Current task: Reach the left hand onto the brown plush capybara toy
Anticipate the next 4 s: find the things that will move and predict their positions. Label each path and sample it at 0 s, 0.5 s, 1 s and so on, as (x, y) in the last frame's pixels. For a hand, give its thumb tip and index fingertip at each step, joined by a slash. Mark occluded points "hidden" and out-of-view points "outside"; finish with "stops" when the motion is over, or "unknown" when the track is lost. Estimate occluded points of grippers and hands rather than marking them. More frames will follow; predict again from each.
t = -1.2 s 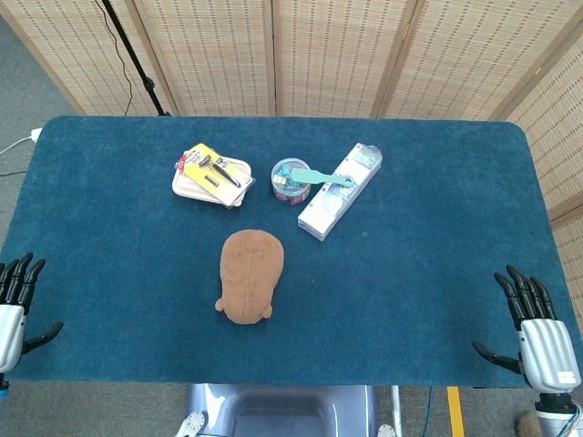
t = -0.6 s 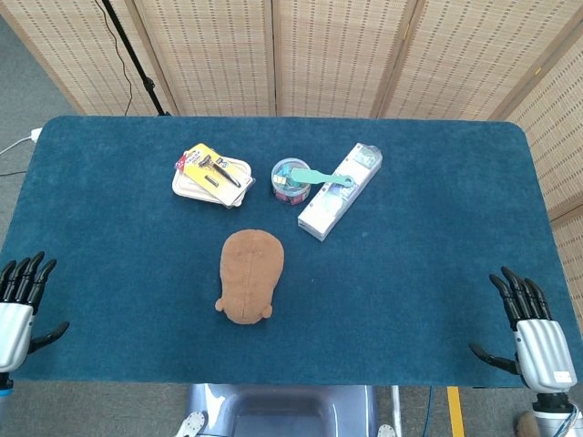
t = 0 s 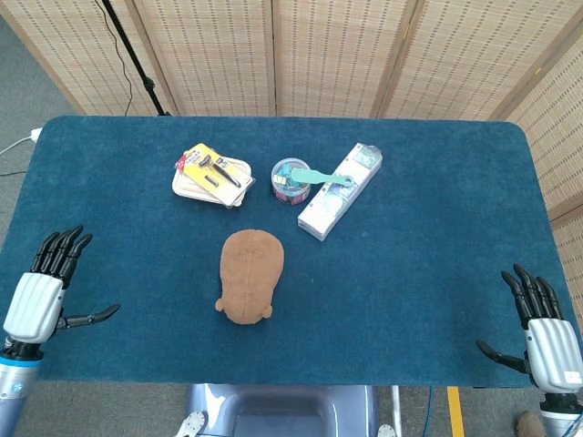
left robot hand: (119, 306)/(91, 235) (190, 296)/(178, 219) (264, 293)/(259, 223) (290, 286)/(283, 224) (294, 281)/(286, 223) (295, 282)/(288, 224) (296, 282)/(288, 225) (296, 281)/(288, 224) (291, 276)/(283, 214)

